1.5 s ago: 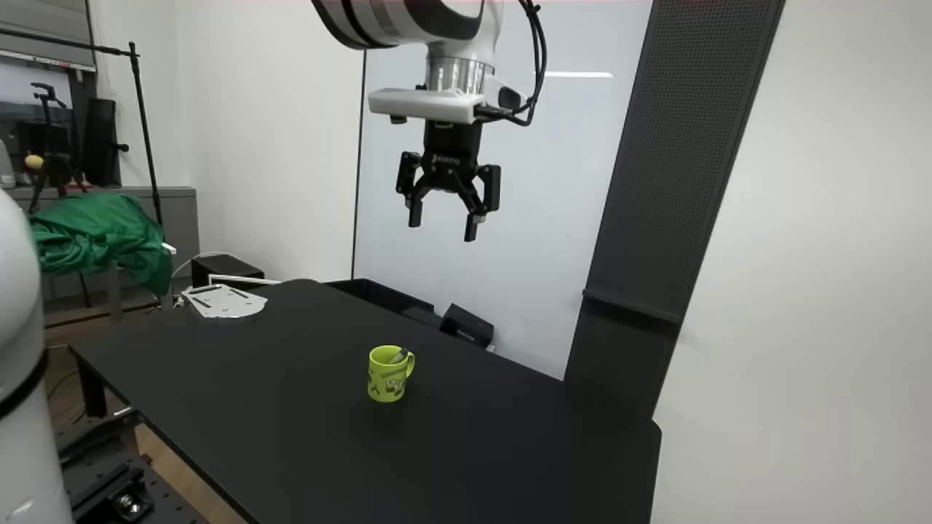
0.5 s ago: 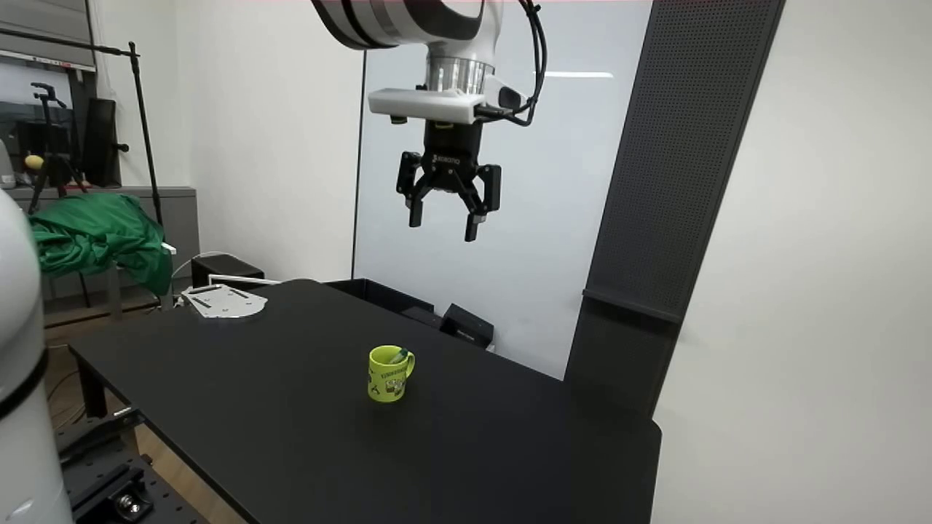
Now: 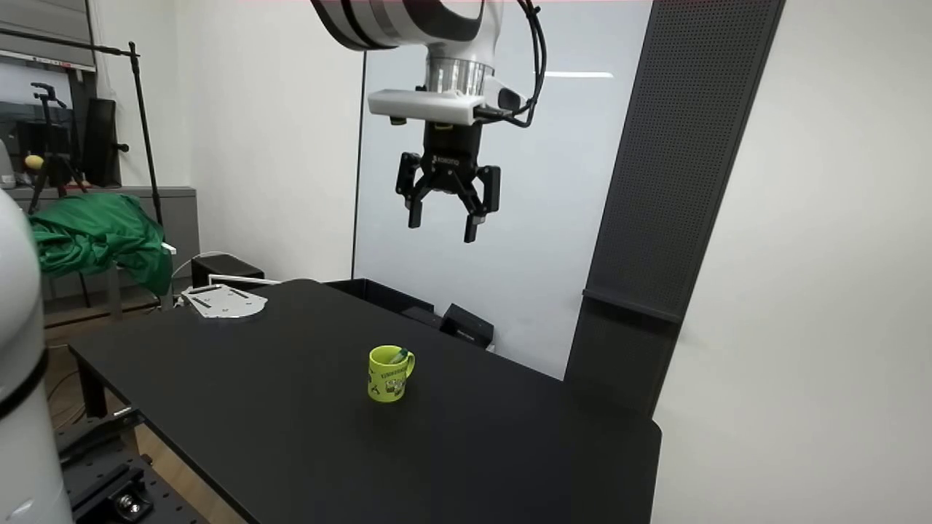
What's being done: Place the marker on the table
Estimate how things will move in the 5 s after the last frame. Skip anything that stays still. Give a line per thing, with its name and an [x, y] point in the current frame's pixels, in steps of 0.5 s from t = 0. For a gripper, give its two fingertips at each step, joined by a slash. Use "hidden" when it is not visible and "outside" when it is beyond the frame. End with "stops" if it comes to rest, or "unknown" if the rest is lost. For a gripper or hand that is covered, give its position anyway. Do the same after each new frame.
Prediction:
gripper: [469, 240]/[418, 227] [468, 240]/[417, 228] [447, 250]/[399, 239] [451, 254]/[405, 243] [456, 252]/[411, 242] [458, 252]/[415, 242] [461, 253]/[422, 243] [464, 258]/[429, 245] [458, 270]/[428, 254] stops

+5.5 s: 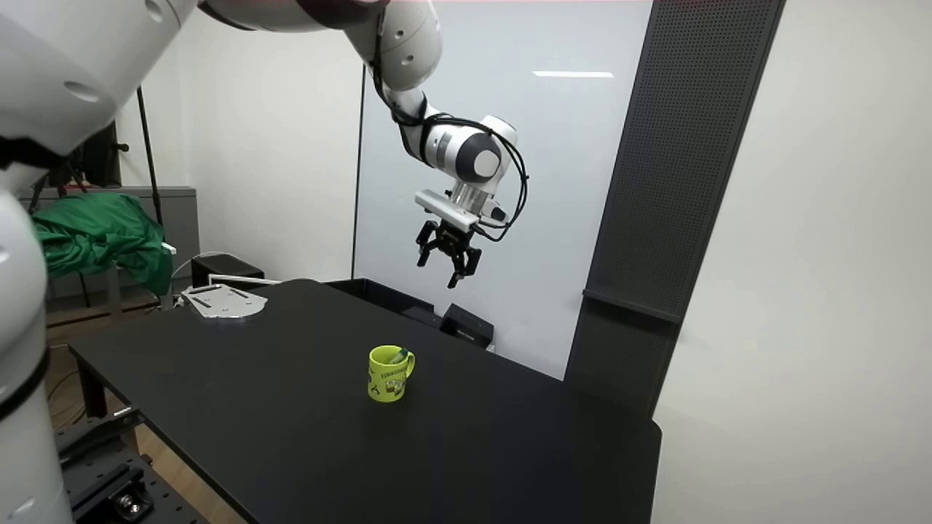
gripper: [450, 287]/[422, 268] [444, 302]/[418, 281] [437, 318]/[413, 295] [432, 333]/[408, 308] [431, 350]/[409, 324] [432, 351]/[409, 326] [426, 354]/[403, 329] [419, 360]/[396, 335] [410, 363]/[398, 349] [406, 360]/[401, 354] [405, 354]/[399, 348]

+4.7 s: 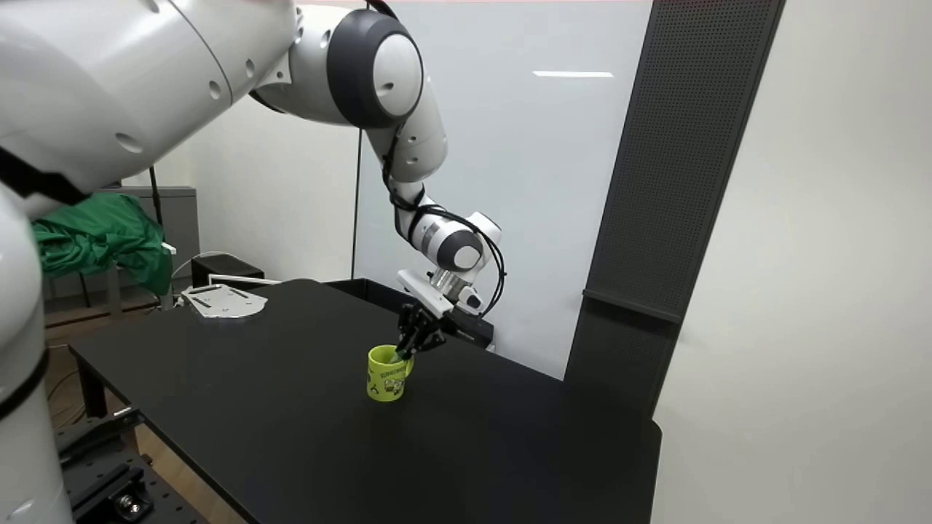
green marker: [387, 370] [388, 358] [391, 346] [402, 336] [413, 332] [424, 338] [432, 363] [433, 395] [436, 415] [445, 419] [454, 424]
gripper: [406, 359]/[400, 353] [406, 348]/[400, 342] [408, 337]/[403, 331] [419, 325]/[413, 320] [429, 318]/[422, 313] [442, 321]/[435, 317] [452, 345]/[445, 341] [455, 379]/[448, 375] [454, 406]/[448, 401] [460, 419]/[453, 413] [478, 417]/[471, 411]

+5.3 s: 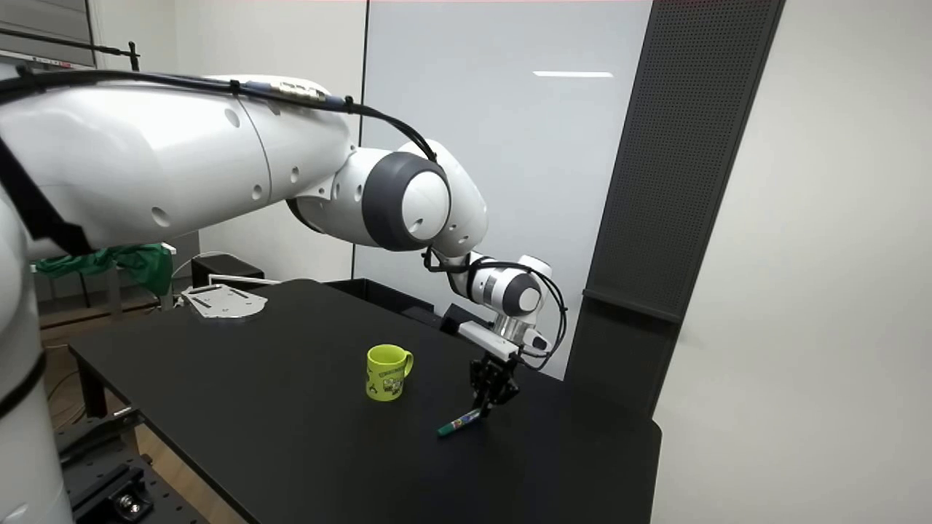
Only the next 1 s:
gripper: [484, 416]/[477, 410] [496, 412]/[476, 397] [497, 384]/[470, 365]

